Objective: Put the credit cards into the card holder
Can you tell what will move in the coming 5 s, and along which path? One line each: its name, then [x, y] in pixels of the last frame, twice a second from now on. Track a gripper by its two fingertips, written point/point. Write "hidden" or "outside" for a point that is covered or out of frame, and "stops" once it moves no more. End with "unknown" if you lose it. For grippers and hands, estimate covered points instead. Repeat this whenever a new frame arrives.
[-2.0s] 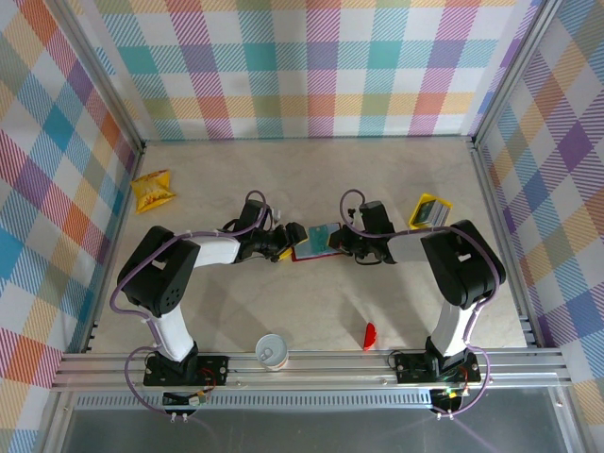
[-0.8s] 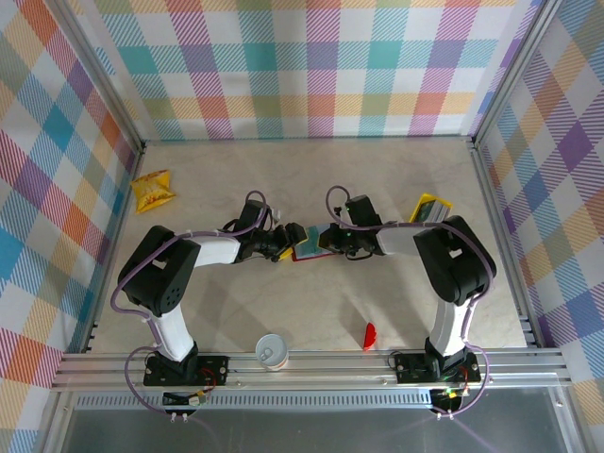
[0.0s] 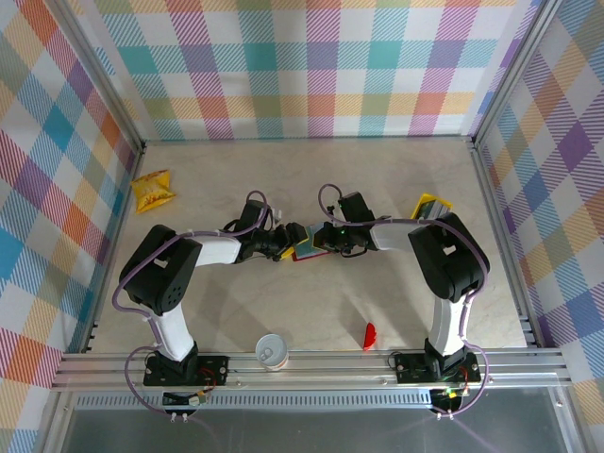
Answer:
robot's left gripper: [295, 248]/[308, 239] [295, 249]/[307, 239] [296, 248]/[304, 242] [296, 248]/[304, 242] [297, 248]/[304, 242] [297, 248]/[304, 242] [287, 253]/[298, 244] [278, 252]/[293, 240] stops
robot's right gripper: [314, 246]/[314, 246] [317, 239]/[328, 241] [318, 236]/[321, 236] [313, 236]/[319, 236] [311, 238]/[317, 239] [308, 241]/[312, 242] [333, 219]/[343, 221] [354, 229]/[361, 230] [353, 230]/[358, 231] [349, 227]/[355, 228] [351, 229]/[353, 229]

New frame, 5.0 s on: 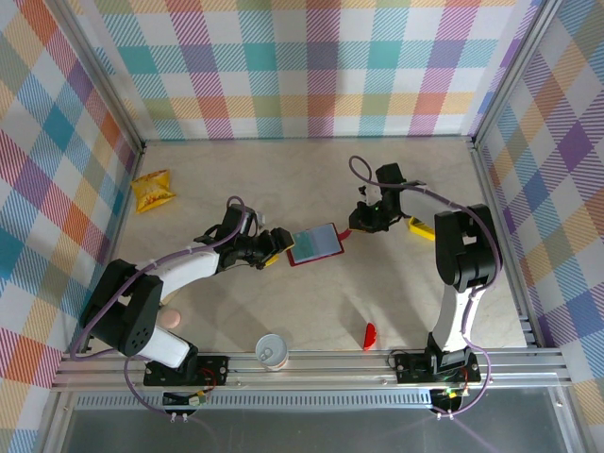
red card holder: [314, 244] [311, 247] [310, 248] [309, 248] [309, 245] [309, 245] [309, 245] [310, 245] [319, 245] [327, 245] [329, 245]
teal credit card: [302, 246] [299, 245] [297, 245] [297, 245] [297, 245] [296, 245] [296, 245] [298, 245] [306, 245] [314, 244] hidden
robot's left gripper: [277, 255]/[292, 244] [272, 253]/[288, 242] [274, 249]/[292, 240] [274, 241]/[294, 236] [274, 244]/[294, 241] [277, 244]/[297, 238] [278, 245]/[297, 238] [281, 246]/[299, 239] [289, 243]/[306, 235] [311, 237]/[327, 228] [326, 232]/[341, 223]
robot's right gripper: [351, 229]/[353, 229] [353, 243]/[353, 243] [348, 251]/[348, 251] [347, 250]/[347, 250] [347, 235]/[347, 235] [347, 237]/[347, 237] [346, 238]/[346, 238] [346, 238]/[346, 238] [346, 239]/[346, 239] [344, 237]/[344, 237] [341, 233]/[341, 233]

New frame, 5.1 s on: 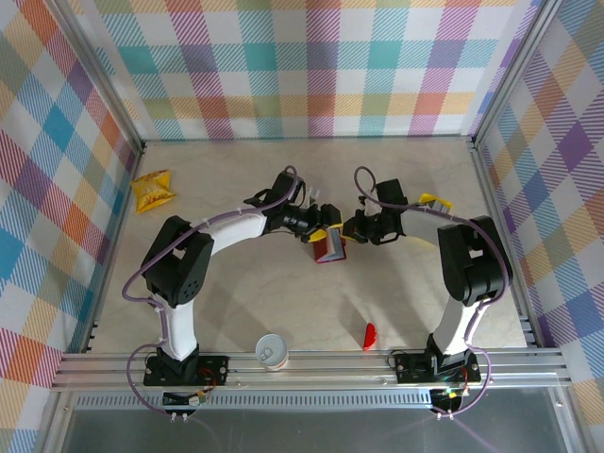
robot's left gripper: [327, 234]/[342, 225] [334, 237]/[350, 228] [336, 240]/[350, 232] [338, 239]/[351, 232] [334, 236]/[349, 231] [304, 225]/[310, 221] [318, 235]/[318, 235] [321, 242]/[321, 242] stops
robot's right gripper: [343, 235]/[343, 235] [350, 237]/[350, 237] [354, 239]/[354, 239] [355, 241]/[355, 241] [355, 241]/[355, 241] [355, 241]/[355, 241] [354, 241]/[354, 241] [353, 240]/[356, 242] [354, 242]/[356, 242] [346, 239]/[346, 239] [338, 240]/[338, 240]

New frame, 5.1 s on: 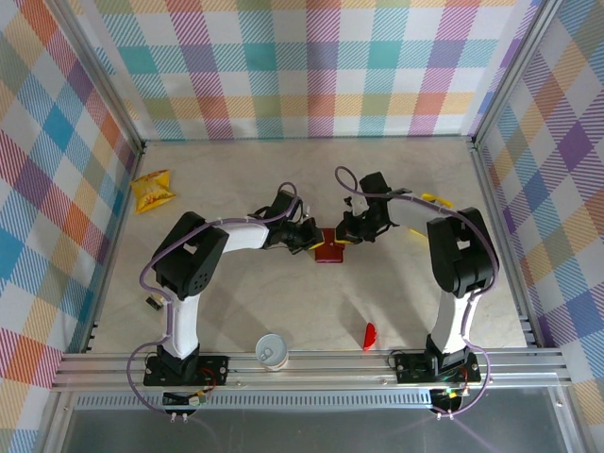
robot's left gripper: [323, 242]/[323, 242] [324, 241]/[324, 241] [325, 241]/[325, 241] [325, 241]/[325, 241] [325, 242]/[325, 241] [325, 242]/[325, 241] [325, 241]/[325, 241] [325, 242]/[325, 242] [325, 241]/[325, 241] [321, 240]/[325, 237] [256, 197]/[287, 197]
robot's right gripper: [337, 241]/[337, 241] [336, 244]/[336, 244] [336, 244]/[336, 244] [335, 243]/[335, 243] [334, 244]/[334, 244] [334, 244]/[334, 244] [335, 244]/[335, 244] [334, 245]/[334, 245] [332, 242]/[336, 243] [367, 200]/[386, 208] [399, 210]/[427, 218]

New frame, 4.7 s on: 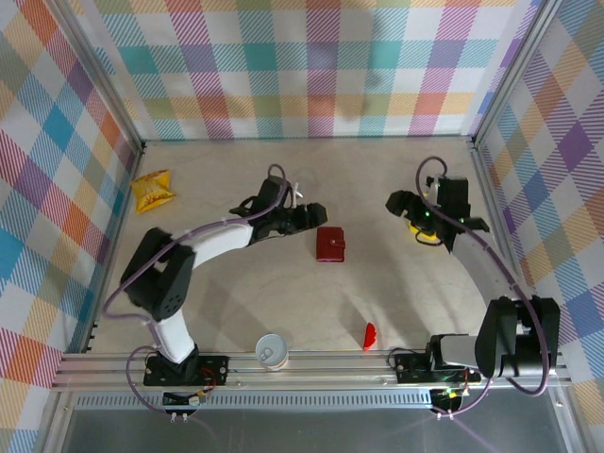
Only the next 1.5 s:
robot's left gripper: [309, 222]/[325, 217] [215, 213]/[249, 212] [188, 231]/[221, 229] [190, 224]/[222, 222]
robot's right gripper: [390, 204]/[412, 215] [397, 216]/[427, 220] [394, 222]/[425, 219] [395, 220]/[425, 218]

